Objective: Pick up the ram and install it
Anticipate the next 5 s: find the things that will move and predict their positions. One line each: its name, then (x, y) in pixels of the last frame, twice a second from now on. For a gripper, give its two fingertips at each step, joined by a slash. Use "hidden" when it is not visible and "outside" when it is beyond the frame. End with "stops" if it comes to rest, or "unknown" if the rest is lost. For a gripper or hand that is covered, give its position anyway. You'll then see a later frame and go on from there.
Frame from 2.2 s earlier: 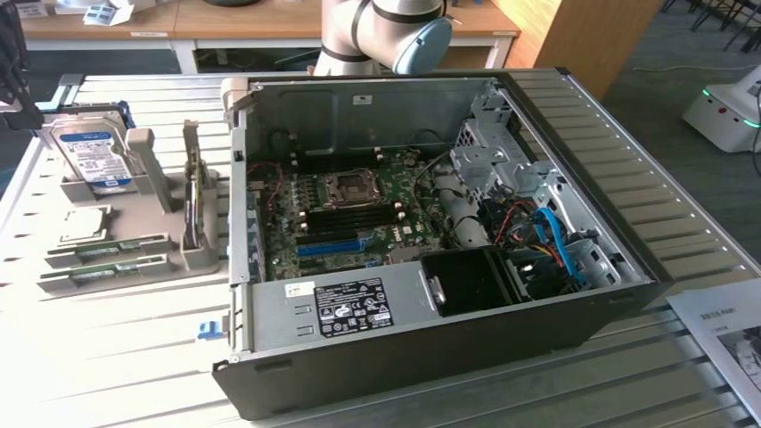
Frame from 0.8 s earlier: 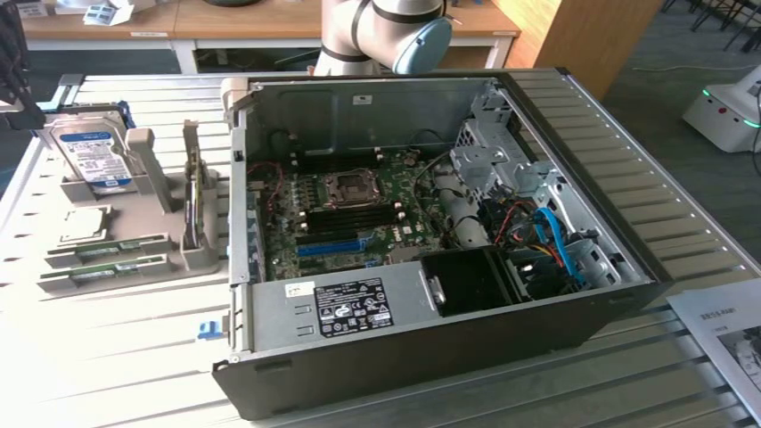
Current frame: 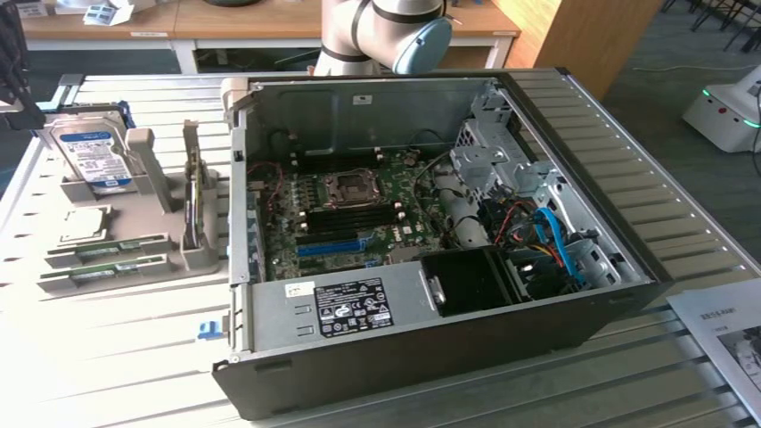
gripper: (52, 115)/(52, 116) (53, 110)/(51, 121) (53, 110)/(51, 121) (53, 110)/(51, 123) (53, 108)/(50, 125) (55, 111)/(53, 129) (59, 118)/(57, 135) (63, 125)/(61, 142) (73, 143)/(71, 159) (77, 148)/(75, 165) (80, 154)/(78, 170)

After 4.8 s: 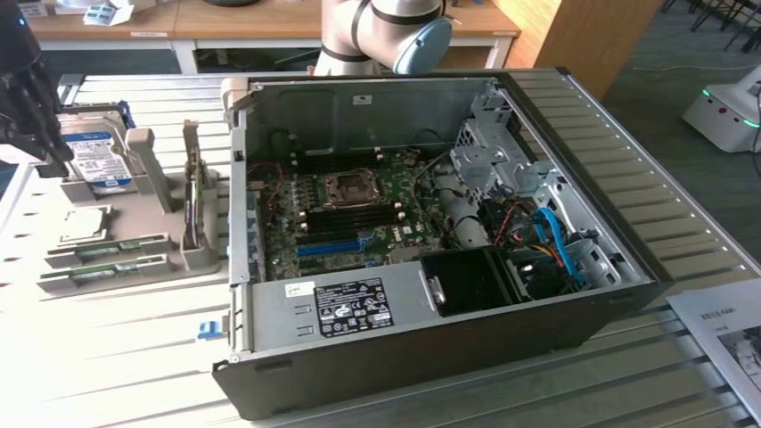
gripper: (79, 151)/(77, 168) (82, 157)/(80, 173) (84, 161)/(83, 178) (87, 166)/(85, 182) (90, 170)/(88, 186) (92, 174)/(91, 190) (94, 178)/(93, 194) (96, 181)/(95, 197) (97, 184)/(96, 199) stops

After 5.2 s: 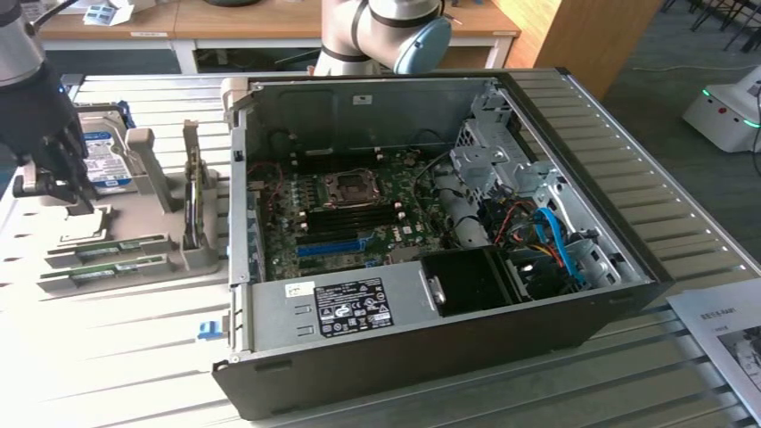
gripper: (101, 190)/(100, 205) (102, 192)/(101, 208) (104, 195)/(103, 210) (105, 197)/(104, 212) (106, 199)/(105, 214) (107, 201)/(106, 216) (108, 202)/(107, 217) (108, 203)/(107, 218) stops

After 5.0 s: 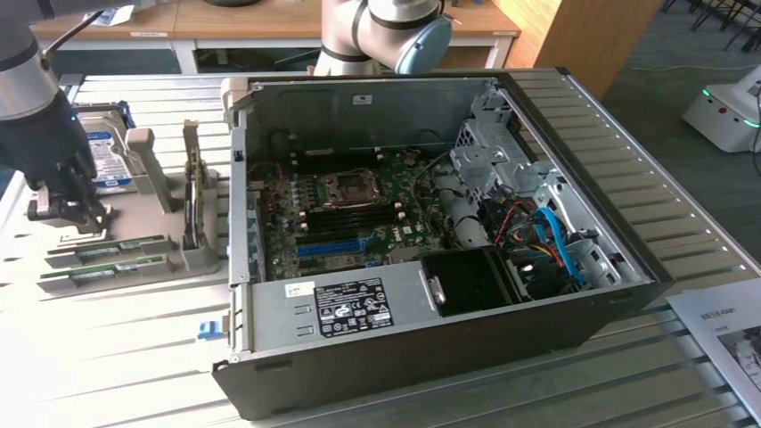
gripper: (108, 208)/(107, 224) (107, 212)/(106, 227) (107, 216)/(106, 231) (106, 219)/(105, 235) (106, 223)/(105, 239) (105, 227)/(104, 243) (105, 230)/(104, 247) stops

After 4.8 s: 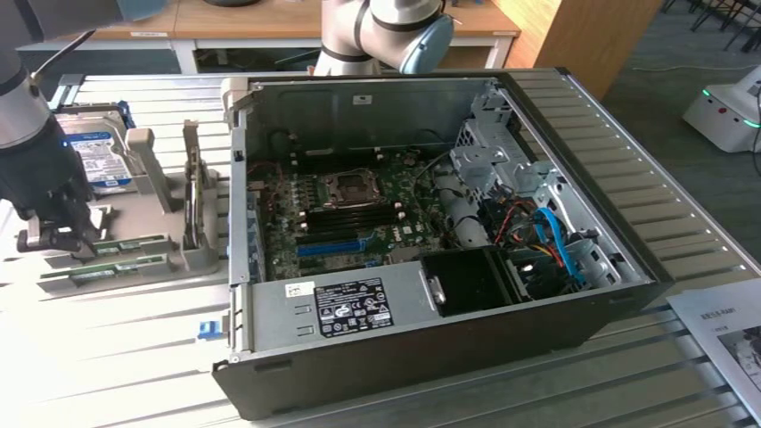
gripper: (106, 235)/(105, 251) (107, 237)/(106, 253) (108, 239)/(108, 255) (109, 240)/(109, 257) (110, 242)/(110, 259) (112, 244)/(111, 260) (112, 246)/(112, 262) (113, 248)/(113, 264) stops

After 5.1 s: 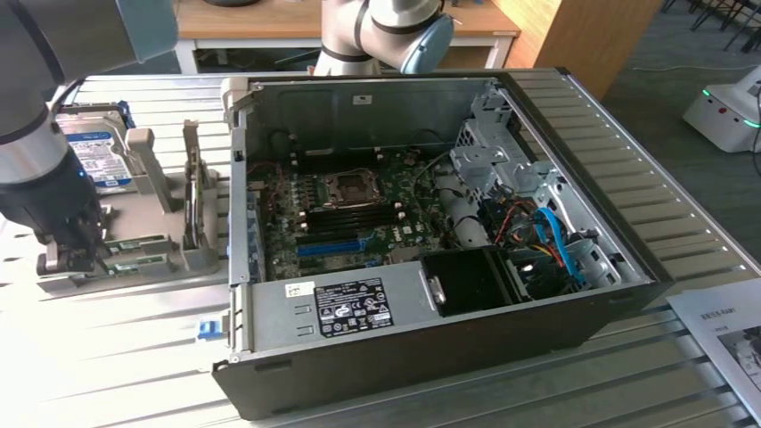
gripper: (116, 252)/(115, 268) (116, 253)/(115, 269) (117, 253)/(116, 269) (120, 252)/(120, 268) (126, 251)/(125, 267) (130, 251)/(130, 267) (134, 250)/(134, 266) stops

